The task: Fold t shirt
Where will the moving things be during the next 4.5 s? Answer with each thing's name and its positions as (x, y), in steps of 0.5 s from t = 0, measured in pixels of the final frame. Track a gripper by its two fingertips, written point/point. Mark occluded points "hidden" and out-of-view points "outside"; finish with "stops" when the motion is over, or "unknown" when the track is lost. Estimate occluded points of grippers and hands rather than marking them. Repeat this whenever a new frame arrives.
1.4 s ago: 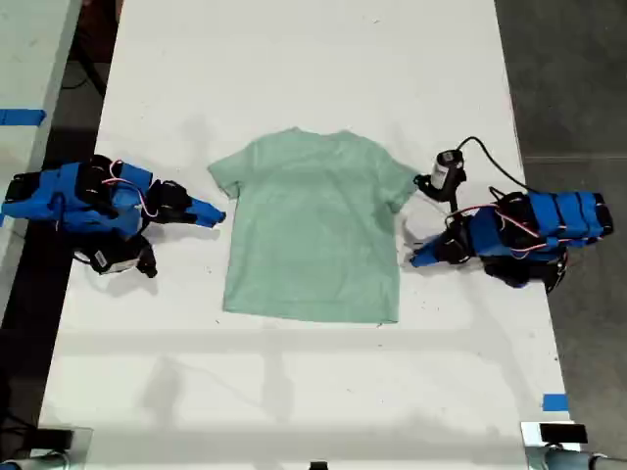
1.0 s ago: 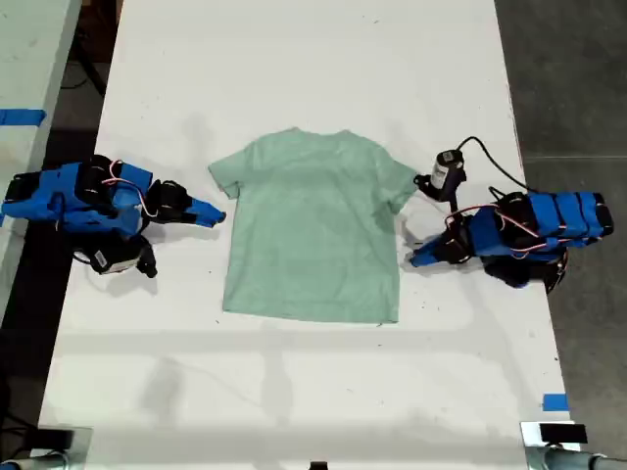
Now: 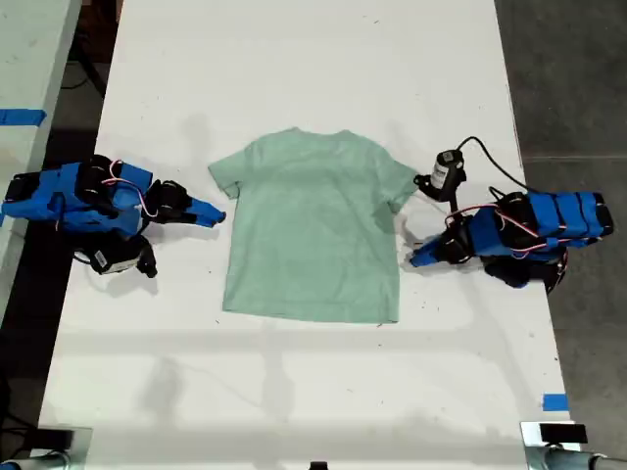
robot's right gripper: (418, 256)/(415, 259) (412, 252)/(407, 251) (430, 194)/(409, 191) (435, 175)/(413, 169) (400, 152)/(398, 152) (347, 203)/(344, 204) (398, 172)/(380, 172) (419, 239)/(411, 240) stops

